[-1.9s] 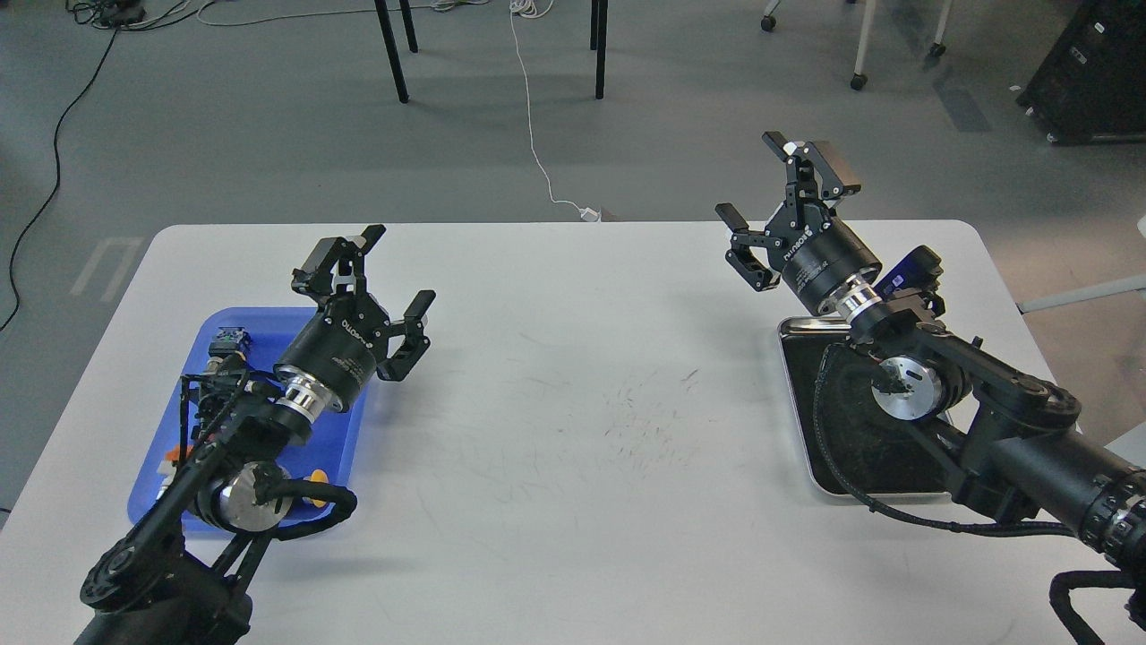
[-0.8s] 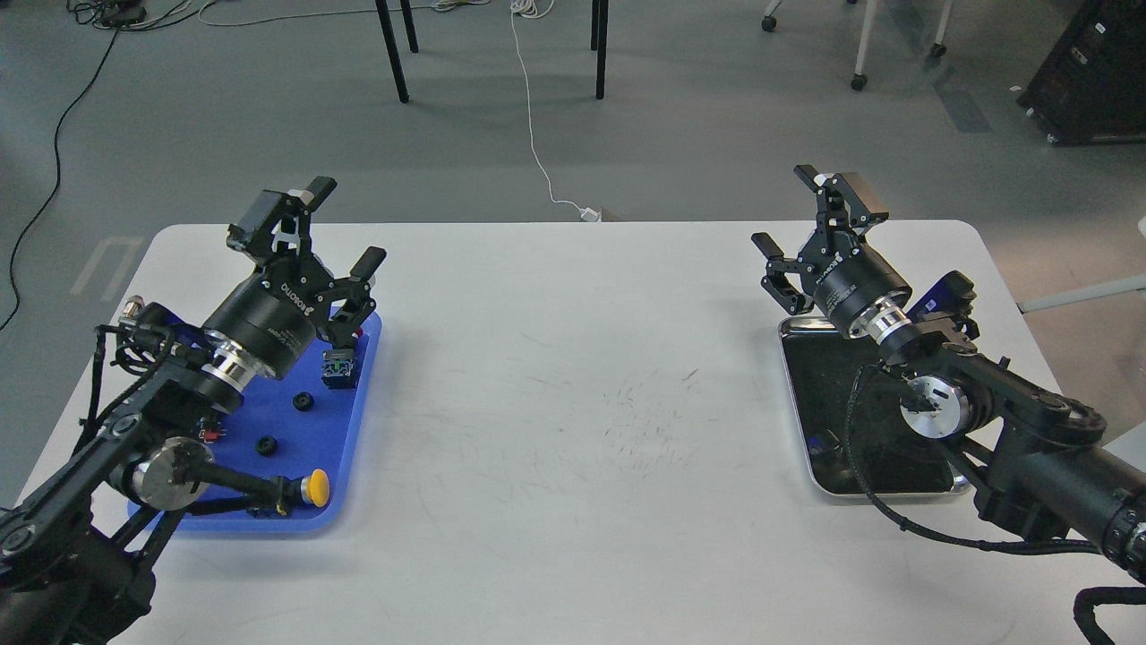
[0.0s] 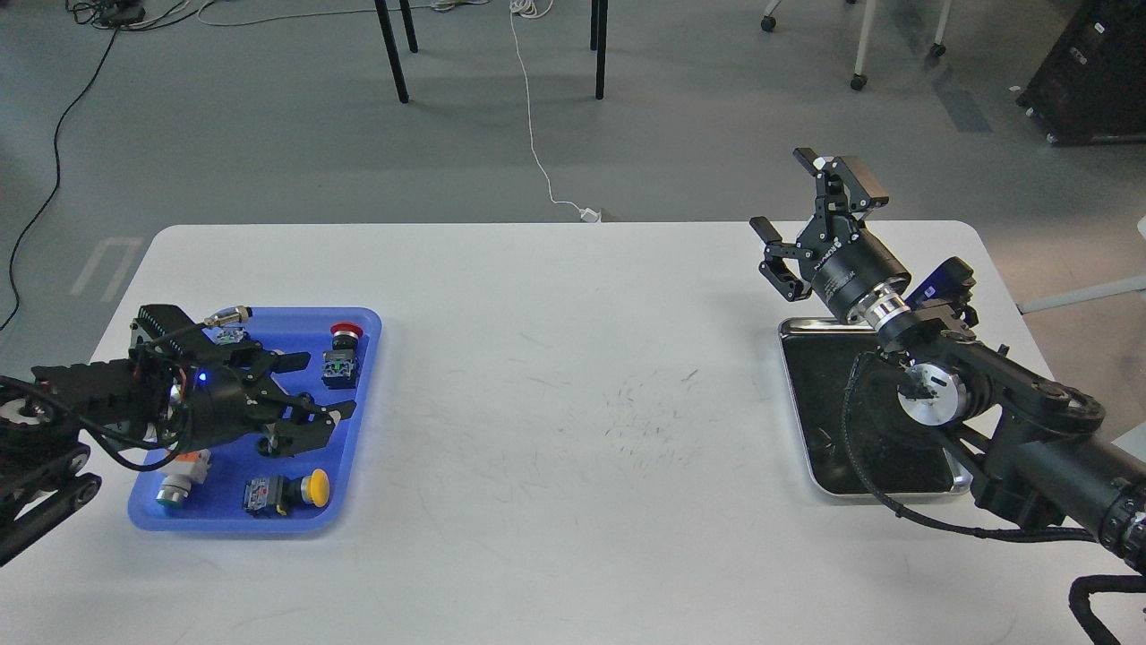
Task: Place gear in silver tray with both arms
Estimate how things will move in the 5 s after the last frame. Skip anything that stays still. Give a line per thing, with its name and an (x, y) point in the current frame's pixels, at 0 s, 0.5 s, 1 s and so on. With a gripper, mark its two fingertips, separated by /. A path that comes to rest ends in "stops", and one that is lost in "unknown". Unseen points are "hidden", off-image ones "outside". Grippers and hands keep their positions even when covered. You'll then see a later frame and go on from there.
small black gear: (303, 401) (303, 401) (303, 401) (303, 401) (303, 401) hidden hidden hidden hidden hidden (636, 419)
robot's left gripper: (350, 402)/(314, 367) (327, 405)/(291, 375) (321, 410)/(291, 387) (313, 409)/(291, 393) (305, 411)/(297, 404) (280, 373)/(272, 365) (409, 307)/(401, 297) (639, 373)/(633, 361) (662, 393)/(656, 381) (648, 420)/(640, 403) (649, 444)/(626, 392)
robot's right gripper: (797, 152)/(756, 215) (795, 151)/(753, 214) (796, 149)/(753, 212) (795, 144)/(751, 208) (793, 141)/(748, 205) (794, 139)/(750, 203) (802, 132)/(756, 196) (788, 52)/(741, 125) (750, 4)/(709, 84) (753, 8)/(712, 88) (750, 23)/(712, 101)

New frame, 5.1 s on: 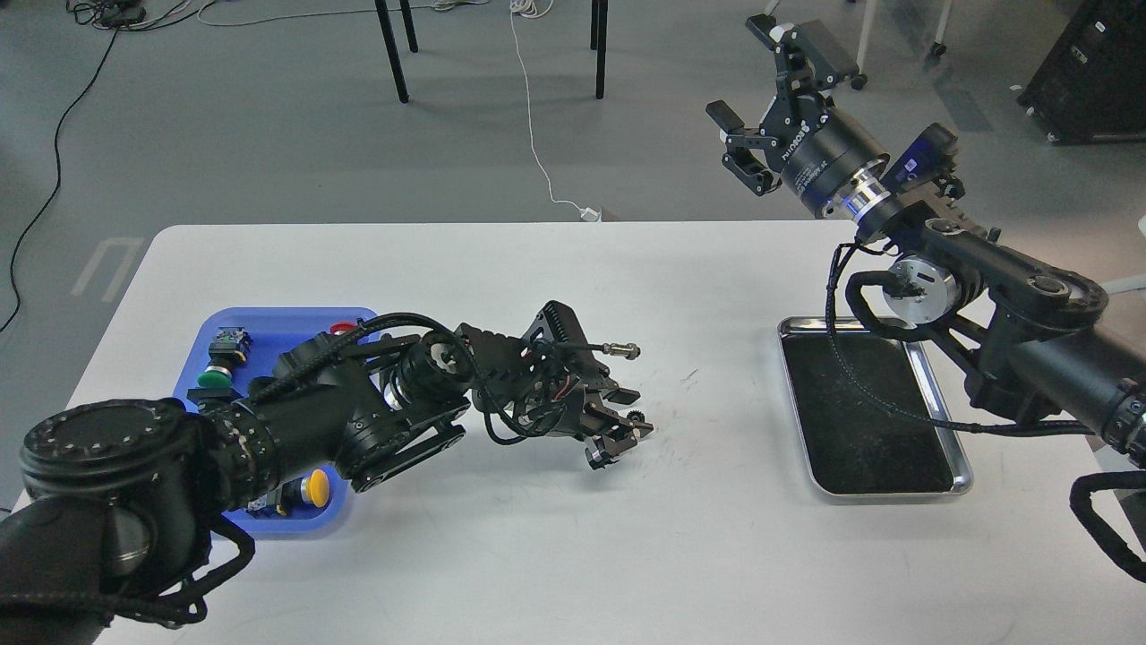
robot's left gripper: (650, 446)/(624, 388) (724, 321)/(675, 288) (454, 70)/(476, 132) (322, 100)/(382, 165) (341, 106)/(401, 169) (341, 107)/(402, 171) (339, 109)/(399, 173) (339, 109)/(400, 172) (344, 110)/(404, 173) (350, 121)/(409, 183) (352, 121)/(411, 183)
robot's right gripper: (750, 23)/(712, 101) (801, 10)/(759, 91) (759, 129)/(763, 188) (678, 295)/(726, 277) (668, 372)/(701, 319) (636, 429)/(653, 381) (627, 448)/(640, 406) (625, 437)/(636, 404) (630, 437)/(639, 410) (633, 431)/(637, 418) (648, 406)/(652, 394)

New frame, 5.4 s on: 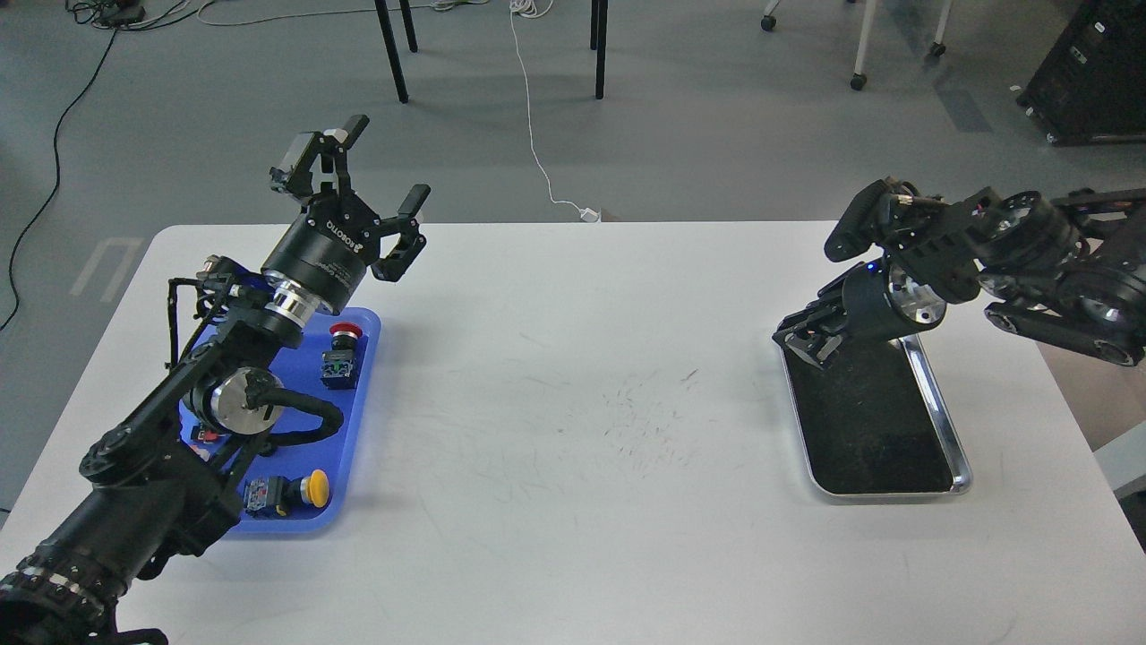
robot's left gripper: (360, 123)/(420, 185) (384, 127)/(441, 189) (383, 125)/(440, 188) (366, 108)/(418, 174) (430, 352)/(388, 334) (296, 445)/(263, 406) (289, 442)/(261, 411) (287, 449)/(260, 422) (278, 451)/(272, 444) (291, 414)/(286, 409) (477, 341)/(473, 333)
robot's right gripper: (770, 344)/(777, 334) (856, 355)/(864, 346) (851, 392)/(878, 361) (779, 308)/(827, 283) (734, 187)/(731, 246) (730, 201)/(723, 261) (726, 201)/(719, 260) (723, 198)/(717, 258) (723, 197)/(716, 257) (724, 194)/(717, 254) (746, 56)/(723, 131)

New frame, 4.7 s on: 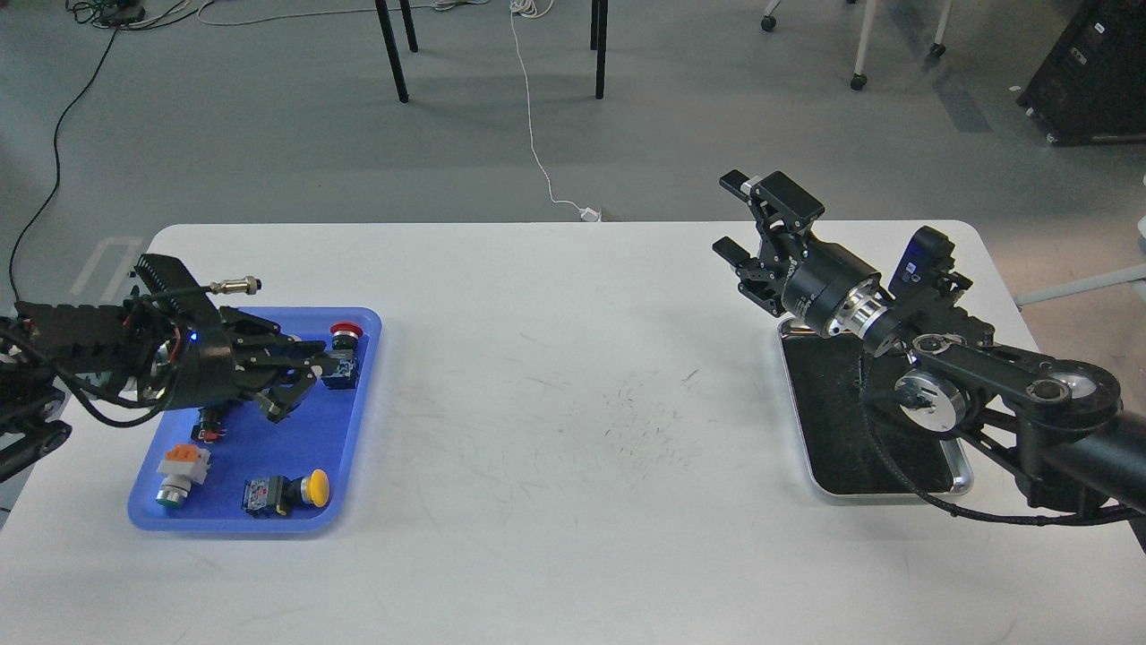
robot's left gripper: (341, 352)/(336, 346) (576, 392)/(573, 384) (688, 439)/(685, 430) (651, 448)/(645, 433) (657, 472)/(633, 413) (634, 312)/(588, 306) (438, 115)/(467, 177) (399, 104)/(444, 168) stops
robot's right gripper: (727, 169)/(718, 230) outside/(733, 69) outside/(729, 77) outside/(727, 81) outside/(729, 82) (721, 101)/(720, 167) (665, 344)/(711, 326) (641, 457)/(662, 398) (606, 477)/(616, 433) (617, 476)/(626, 436) (627, 457)/(632, 438)

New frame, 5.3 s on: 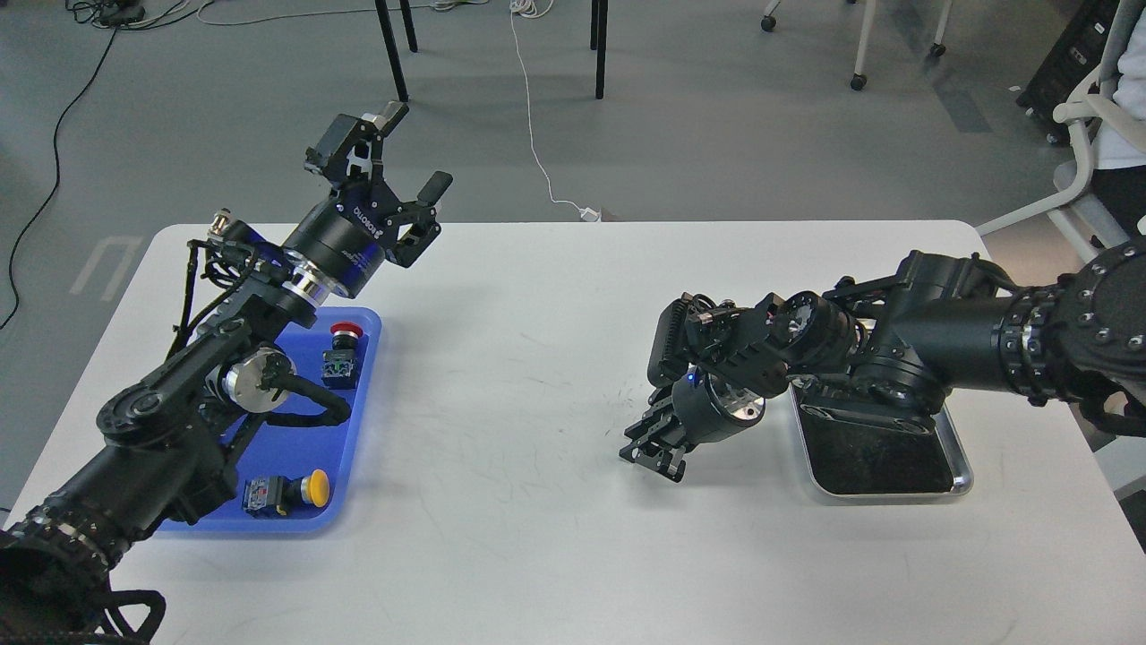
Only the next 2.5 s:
robot's right gripper: (632, 457)/(635, 445) (643, 425)/(646, 414) (791, 365)/(797, 355) (869, 442)/(877, 430) (849, 450)/(885, 402) (754, 203)/(784, 236)

